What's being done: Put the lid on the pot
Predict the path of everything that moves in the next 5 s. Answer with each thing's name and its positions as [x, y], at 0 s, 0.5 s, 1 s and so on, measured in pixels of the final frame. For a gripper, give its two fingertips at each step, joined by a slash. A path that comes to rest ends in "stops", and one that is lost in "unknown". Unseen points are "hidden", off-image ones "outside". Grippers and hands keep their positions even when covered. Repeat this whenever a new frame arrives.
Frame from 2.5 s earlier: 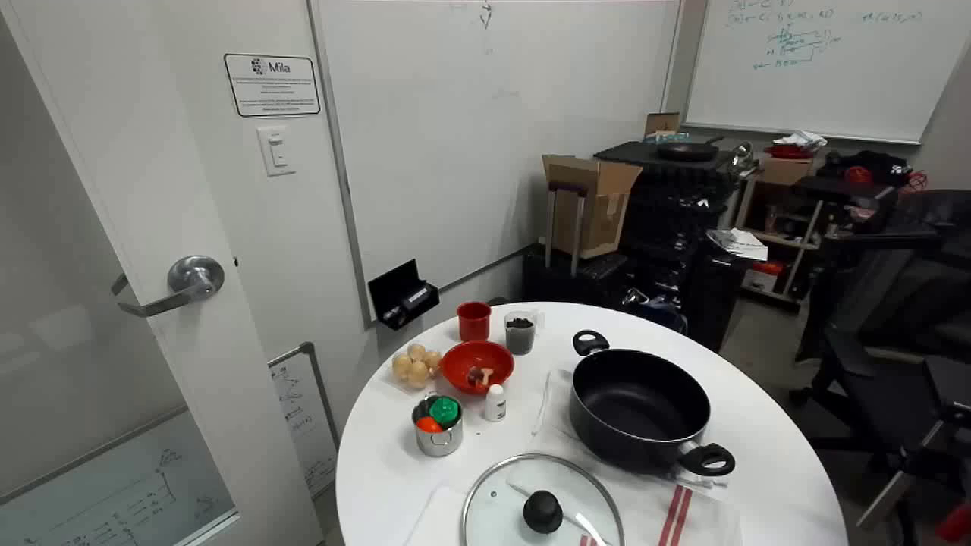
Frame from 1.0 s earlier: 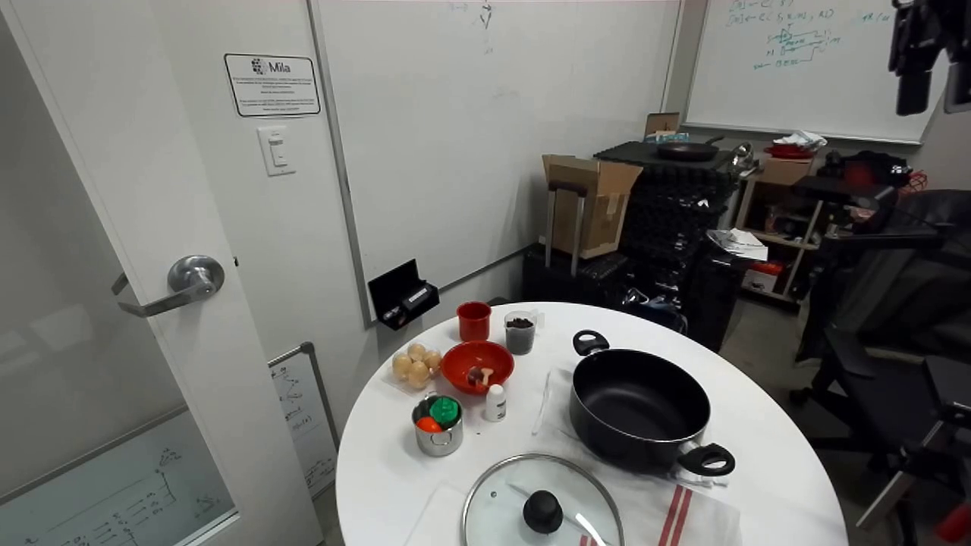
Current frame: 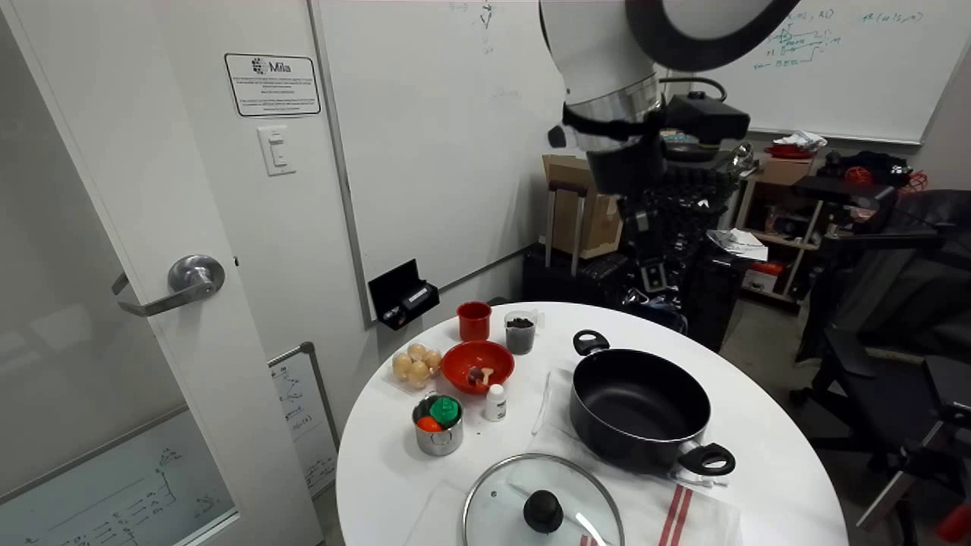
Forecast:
gripper: [646, 249]/[656, 283] [618, 284]/[627, 323] [604, 302]/[615, 344] [578, 385]/[598, 438] [553, 428]/[570, 483] [540, 449]/[553, 503] [536, 460]/[547, 512] [537, 471]/[547, 523] [539, 481]/[547, 527] [536, 488]/[541, 516] [523, 488]/[528, 517]

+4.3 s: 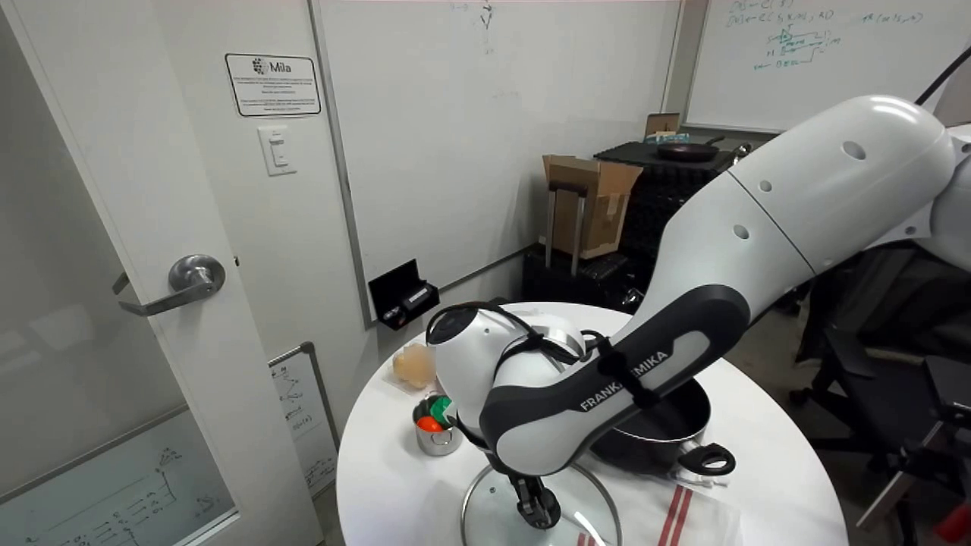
glass pot lid with black knob: [540, 519] [532, 519] [531, 507] [553, 484] [590, 454] [624, 416] [642, 393] [651, 377] [643, 377] [634, 380] [639, 388]
gripper: [537, 487]/[542, 517] [528, 488]/[533, 517] [522, 480]/[528, 509] [541, 452]/[546, 481] [582, 418]/[585, 444] [625, 381]/[625, 401] [643, 361]/[639, 377] [656, 349]/[649, 361] [644, 347]/[636, 358] [638, 357]/[629, 368] [643, 363]/[634, 375]

